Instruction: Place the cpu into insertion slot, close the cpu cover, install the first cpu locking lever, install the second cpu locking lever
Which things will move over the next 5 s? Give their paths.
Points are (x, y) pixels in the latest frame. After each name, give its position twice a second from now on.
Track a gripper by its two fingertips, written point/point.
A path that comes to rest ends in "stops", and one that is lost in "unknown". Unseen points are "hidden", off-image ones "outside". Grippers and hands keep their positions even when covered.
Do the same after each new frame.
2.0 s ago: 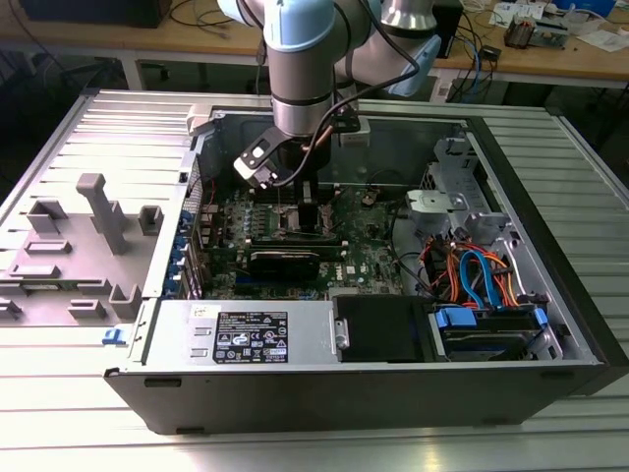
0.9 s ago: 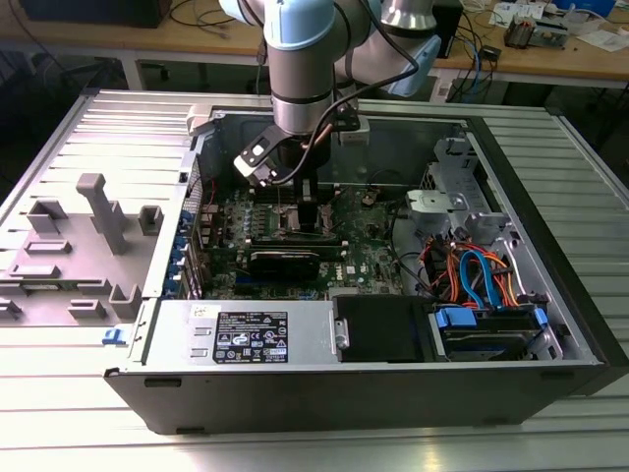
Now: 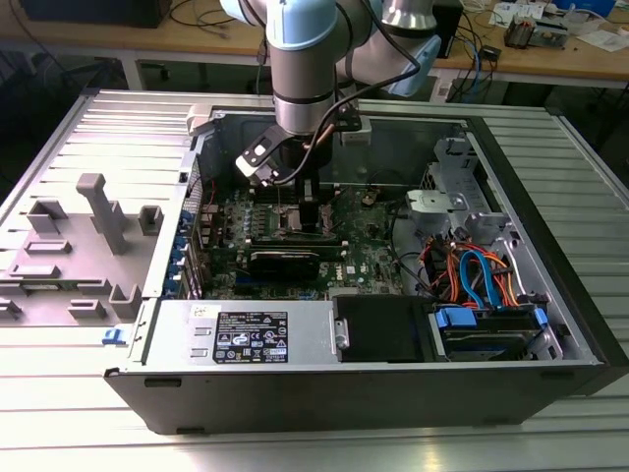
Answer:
gripper: (309, 231)/(308, 211) (309, 230)/(308, 211) (309, 230)/(308, 210) (309, 228)/(308, 208) (310, 224)/(309, 207) (309, 220)/(309, 212) (305, 216)/(305, 216) stops

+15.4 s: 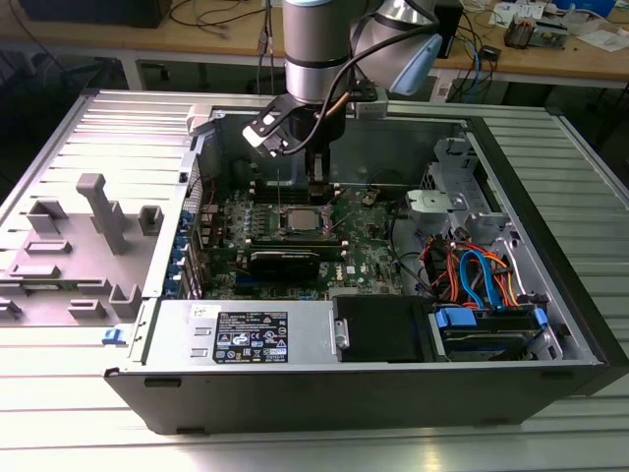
gripper: (318, 203)/(318, 203) (320, 203)/(320, 203) (320, 200)/(320, 200) (319, 194)/(319, 193) (316, 191)/(316, 191) (316, 190)/(316, 190) (316, 190)/(316, 190) (317, 190)/(317, 190) (322, 190)/(322, 190) (326, 190)/(326, 190) (329, 191)/(329, 190)

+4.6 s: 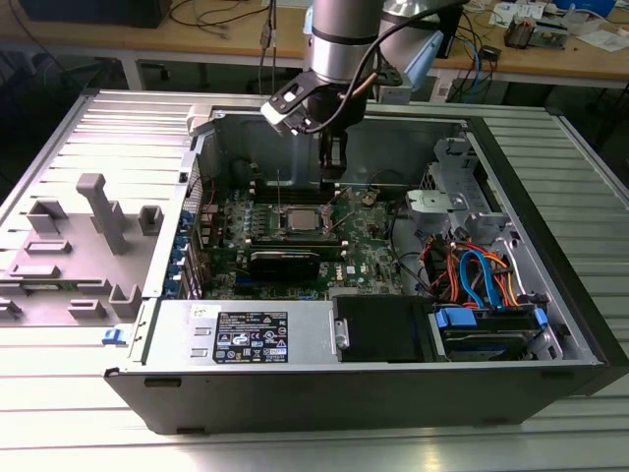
gripper: (327, 190)/(327, 190) (329, 191)/(329, 190) (329, 191)/(329, 190) (329, 191)/(329, 190) (332, 191)/(331, 190) (333, 189)/(333, 189) (348, 190)/(348, 189) (361, 190)/(360, 190) (366, 191)/(366, 191) (367, 195)/(367, 195) (366, 202)/(366, 202)

